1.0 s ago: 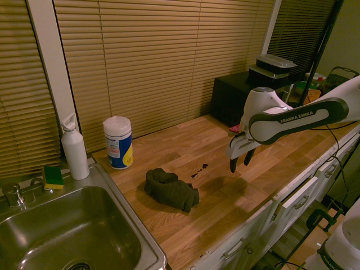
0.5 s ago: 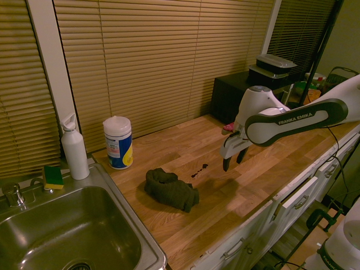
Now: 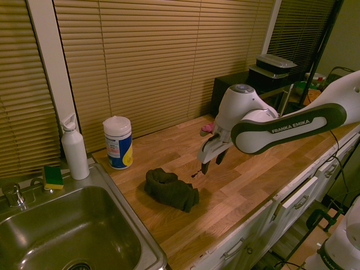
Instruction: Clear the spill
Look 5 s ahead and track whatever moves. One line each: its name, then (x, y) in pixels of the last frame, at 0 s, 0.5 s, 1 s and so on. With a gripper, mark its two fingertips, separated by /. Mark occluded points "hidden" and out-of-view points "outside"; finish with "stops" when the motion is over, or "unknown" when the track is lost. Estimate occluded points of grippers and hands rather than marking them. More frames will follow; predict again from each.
dark green towel: (172, 190) (172, 190) (172, 190) (172, 190) (172, 190) (172, 190) (173, 188) (176, 183) (185, 176) (195, 169) (207, 161)
gripper: (217, 162)/(203, 171) (195, 164)/(182, 176) (179, 173)/(166, 188) (172, 181)/(160, 197) (170, 181)/(158, 197) (169, 181)/(160, 193) (168, 182)/(164, 186) (172, 175)/(167, 179) (180, 168)/(176, 172) (194, 160)/(190, 163) (208, 152)/(203, 154)

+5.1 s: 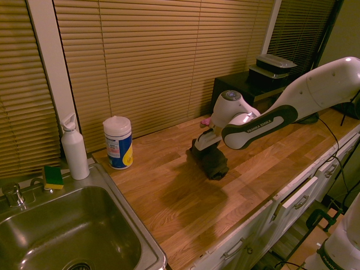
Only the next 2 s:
dark green towel: (210, 159) (220, 154) (214, 159) (204, 169) (190, 180)
gripper: (211, 150)/(207, 153) (225, 143)/(221, 145) (215, 149)/(211, 151) (201, 160)/(196, 163) (184, 172)/(179, 176)

